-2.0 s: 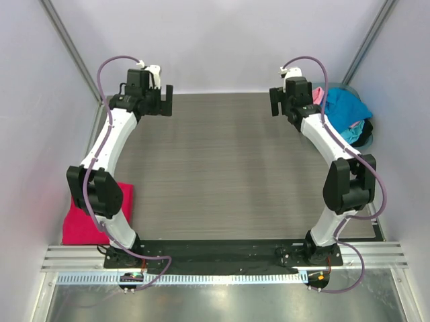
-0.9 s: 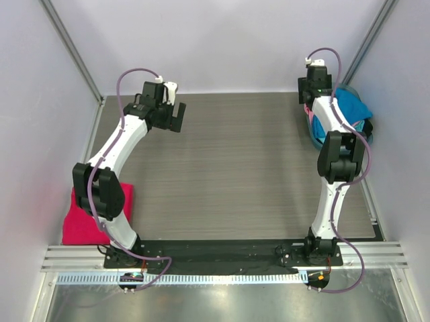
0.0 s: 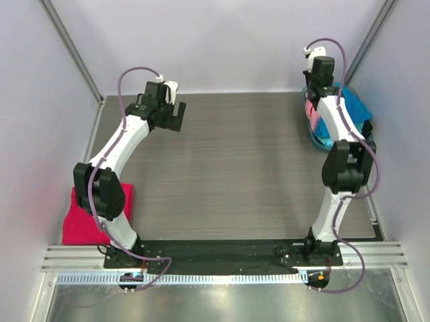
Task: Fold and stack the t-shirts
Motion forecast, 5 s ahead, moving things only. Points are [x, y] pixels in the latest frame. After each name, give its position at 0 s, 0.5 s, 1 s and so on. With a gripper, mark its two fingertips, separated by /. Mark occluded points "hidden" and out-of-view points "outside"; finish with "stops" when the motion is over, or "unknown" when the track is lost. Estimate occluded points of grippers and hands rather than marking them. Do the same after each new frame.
pink t-shirt: [317, 110] [231, 83] [253, 158] [253, 154] [253, 154] [248, 143] [234, 116] [231, 119] [223, 156] [223, 156] [227, 150]
dark blue t-shirt: [341, 111] hidden [313, 119] stops
left gripper: [175, 131]/[151, 125] [168, 123]/[141, 118] [177, 134]/[153, 126] [220, 164]/[205, 150] [224, 162]/[215, 154] [218, 147]/[215, 145] [202, 120]/[199, 118] [193, 130]/[186, 126] [186, 157]/[171, 147] [177, 145]/[161, 137] [173, 140]/[157, 134]
right gripper: [310, 99]/[313, 99] [258, 73]/[260, 71] [248, 122]/[265, 132] [286, 127]/[306, 119] [289, 134]/[309, 126] [289, 138]/[308, 131] [284, 140]/[303, 133] [281, 144]/[299, 137] [271, 156]/[286, 148] [256, 166]/[266, 161] [250, 147]/[254, 144]

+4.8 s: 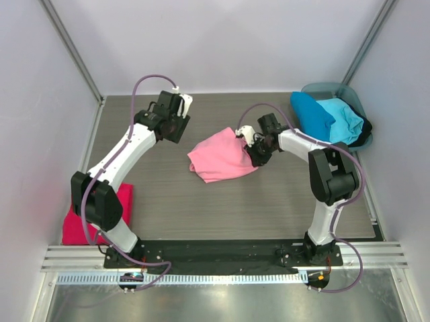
pink t-shirt: [223, 156] [235, 137] [237, 151] [219, 161] [219, 161] [219, 161] [219, 161] [225, 152] [225, 153] [223, 158] [223, 158]
left gripper: [175, 143]/[159, 136] [168, 135]/[151, 130] [165, 130]/[148, 125] [169, 131]/[151, 127] [205, 149]/[191, 139] [212, 156]/[199, 146] [206, 152]/[203, 151] [182, 161]/[180, 159] [181, 164]/[172, 158] [206, 173]/[194, 162] [222, 182]/[211, 170]
right gripper: [255, 166]/[259, 163] [242, 109]/[244, 106] [221, 105]/[223, 102] [222, 127]/[233, 135] [260, 144]/[272, 141] [262, 151]/[273, 148] [259, 143]/[261, 142] [263, 120]/[265, 118] [265, 113]/[267, 111] [266, 118]/[268, 116] [267, 119]/[269, 117]

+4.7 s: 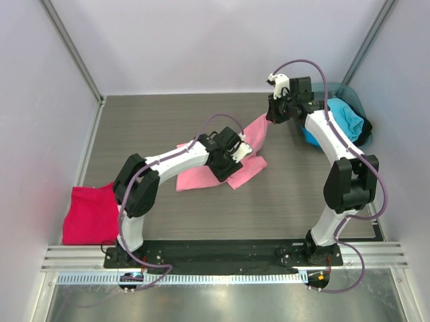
pink t-shirt: [223, 158] [223, 158] [223, 158] [223, 158] [223, 157] [225, 158] [225, 169] [222, 176] stops
left gripper: [222, 182]/[211, 170] [222, 183]/[212, 170] [222, 183]/[213, 171] [221, 186]/[212, 173] [210, 178]/[208, 176] [165, 170]/[163, 168] [168, 188]/[164, 183] [209, 168]/[201, 157] [232, 181]/[225, 169] [234, 188]/[229, 177] [233, 186]/[229, 178]
right gripper: [267, 119]/[269, 117] [267, 120]/[269, 118] [267, 120]/[269, 118] [267, 121]/[269, 119] [268, 122]/[270, 120] [274, 118]/[276, 116] [277, 118]/[279, 116] [273, 122]/[275, 120] [278, 124]/[280, 122] [283, 125]/[285, 123] [282, 126]/[284, 124]

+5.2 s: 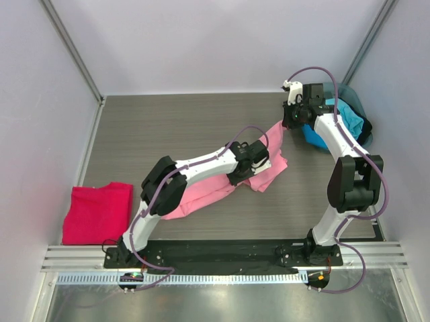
pink t-shirt: [222, 176] [221, 175] [220, 172] [215, 157] [211, 155] [210, 156] [210, 156] [210, 156] [210, 156] [210, 149] [225, 144]
left gripper: [234, 186]/[232, 183] [206, 165]/[204, 164] [174, 152]/[172, 151] [157, 135]/[155, 134] [155, 129]/[153, 129] [156, 130]/[153, 129] [156, 131]/[154, 130] [157, 132]/[154, 131] [157, 133]/[154, 132] [152, 124]/[150, 123] [153, 122]/[147, 119]
right gripper: [282, 126]/[284, 124] [282, 125]/[284, 123] [285, 122]/[287, 120] [264, 99]/[266, 98] [274, 109]/[281, 108] [282, 127]/[291, 125] [278, 138]/[286, 136] [278, 142]/[286, 139] [279, 142]/[283, 140] [287, 104]/[289, 102] [297, 78]/[299, 76]

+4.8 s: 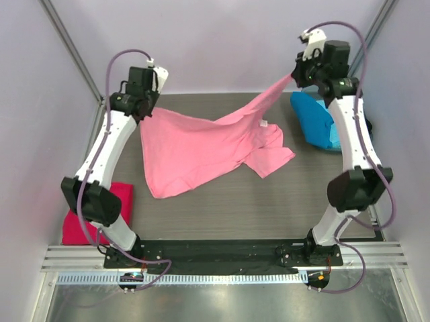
pink t-shirt: [210, 144] [242, 144] [273, 144] [270, 148] [270, 149] [271, 150] [271, 150] [271, 150] [270, 151] [264, 149] [243, 137]
left gripper: [149, 117]/[146, 117] [158, 126]/[149, 122] [168, 135]/[153, 127] [208, 141]/[195, 135] [223, 150]/[211, 142] [223, 150]/[211, 144] [222, 147]/[212, 143] [222, 145]/[214, 141] [220, 143]/[215, 141] [208, 139]/[206, 138] [157, 123]/[155, 121]
right gripper: [292, 76]/[294, 74] [303, 80]/[305, 78] [314, 84]/[316, 82] [308, 95]/[310, 93] [308, 98]/[310, 96] [307, 100]/[309, 98] [306, 102]/[308, 100] [306, 103]/[308, 101] [308, 104]/[310, 102] [313, 101]/[315, 99] [332, 83]/[335, 81]

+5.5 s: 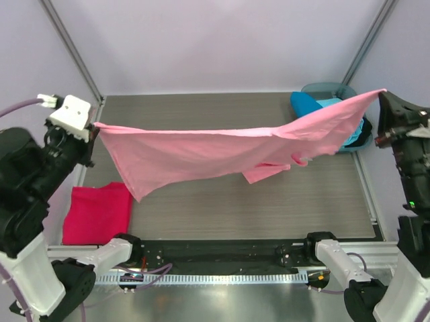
pink t-shirt: [236, 146] [250, 181] [232, 173] [225, 167] [223, 154] [223, 154] [223, 155] [223, 159] [222, 163] stops
left gripper: [98, 129]/[95, 126] [96, 129]/[93, 126] [141, 126]/[138, 124] [159, 121]/[157, 119] [160, 105]/[157, 104] [160, 108]/[157, 107] [161, 118]/[158, 116] [159, 121]/[156, 121] [158, 128]/[155, 127] [157, 134]/[154, 133] [157, 138]/[154, 137]
right gripper: [380, 95]/[384, 92] [400, 89]/[404, 87] [313, 71]/[315, 69] [275, 98]/[277, 97] [274, 80]/[276, 79] [272, 85]/[274, 84] [280, 88]/[282, 86] [278, 108]/[281, 107] [282, 119]/[284, 118] [284, 127]/[287, 126] [286, 132]/[288, 131]

